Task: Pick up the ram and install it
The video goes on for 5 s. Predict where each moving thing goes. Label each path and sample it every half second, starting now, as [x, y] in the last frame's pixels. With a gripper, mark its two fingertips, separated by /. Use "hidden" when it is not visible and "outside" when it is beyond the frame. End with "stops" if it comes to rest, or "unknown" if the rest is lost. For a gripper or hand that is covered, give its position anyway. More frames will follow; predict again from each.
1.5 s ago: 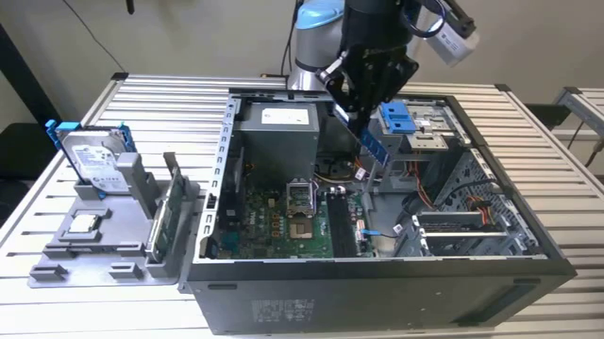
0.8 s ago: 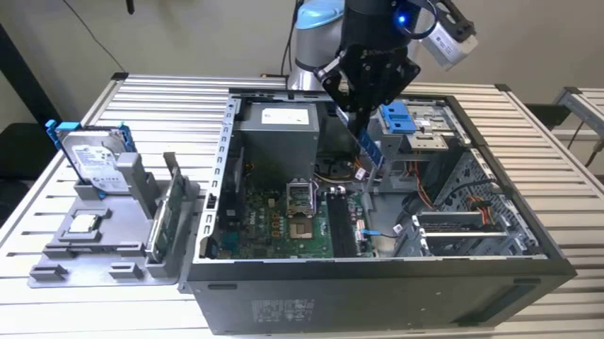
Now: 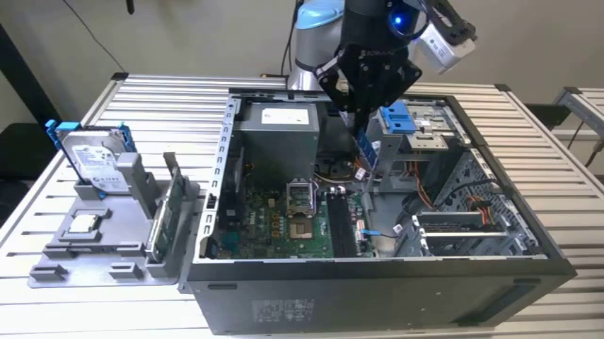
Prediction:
blue RAM stick: [359, 133] [359, 134] [359, 135] [359, 135] [359, 136] [360, 138] [362, 141] [364, 143] [366, 146] [368, 147] [369, 149]
gripper: [358, 132]/[355, 132] [357, 133]/[354, 133] [357, 133]/[354, 133] [358, 134]/[355, 134] [358, 134]/[355, 134] [358, 135]/[355, 135] [361, 136]/[358, 136] [364, 138]/[361, 138] [366, 142]/[363, 142] [366, 145]/[363, 145] [370, 148]/[367, 148]

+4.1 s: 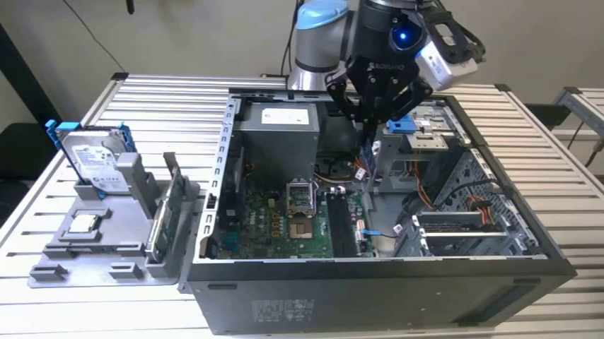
blue RAM stick: [366, 146] [368, 148] [370, 149] [371, 151] [370, 153] [368, 155] [368, 156] [368, 158] [368, 160] stops
gripper: [366, 142]/[363, 142] [366, 146]/[363, 146] [371, 148]/[368, 148] [372, 148]/[369, 148] [371, 149]/[368, 149] [370, 152]/[367, 151] [369, 154]/[366, 153] [370, 154]/[367, 154] [369, 156]/[366, 156] stops

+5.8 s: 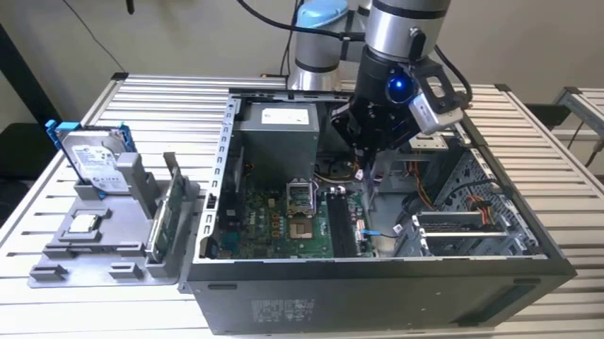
blue RAM stick: [366, 171] [366, 176] [364, 180] [363, 185] [361, 191] [360, 194] [360, 196] [359, 197] [359, 202] [357, 206] [357, 209]
gripper: [367, 165]/[364, 165] [366, 170]/[363, 170] [365, 174]/[362, 174] [362, 178]/[359, 178] [361, 185]/[359, 185] [361, 189]/[358, 189] [360, 190]/[358, 190] [360, 191]/[358, 191] [360, 195]/[357, 195] [359, 199]/[356, 199] [358, 202]/[355, 202]

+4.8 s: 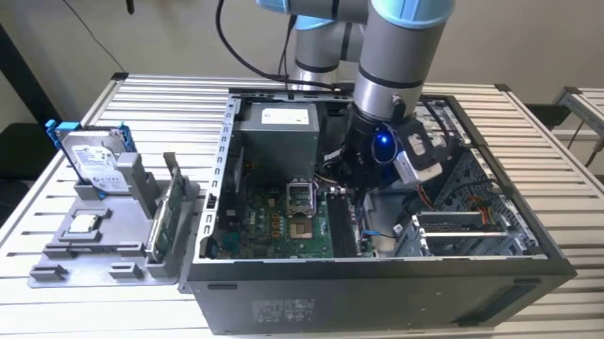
blue RAM stick: [357, 208] [356, 211] [356, 213] [355, 216] [355, 219] [354, 220] stops
gripper: [358, 201]/[356, 201] [357, 205]/[355, 204] [356, 208]/[354, 208] [356, 212]/[353, 212] [355, 213]/[353, 213] [354, 215]/[352, 215] stops

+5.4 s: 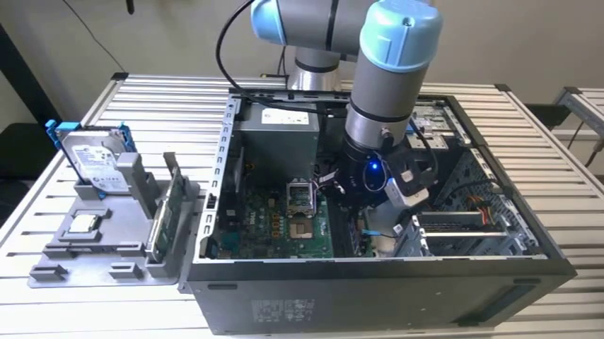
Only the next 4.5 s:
gripper: [352, 218]/[350, 218] [352, 218]/[350, 218] [352, 217]/[350, 217] [352, 218]/[350, 218] [352, 218]/[349, 218] [352, 218]/[349, 218] [354, 219]/[347, 219] [355, 214]/[348, 214] [358, 206]/[350, 206] [359, 201]/[352, 201]

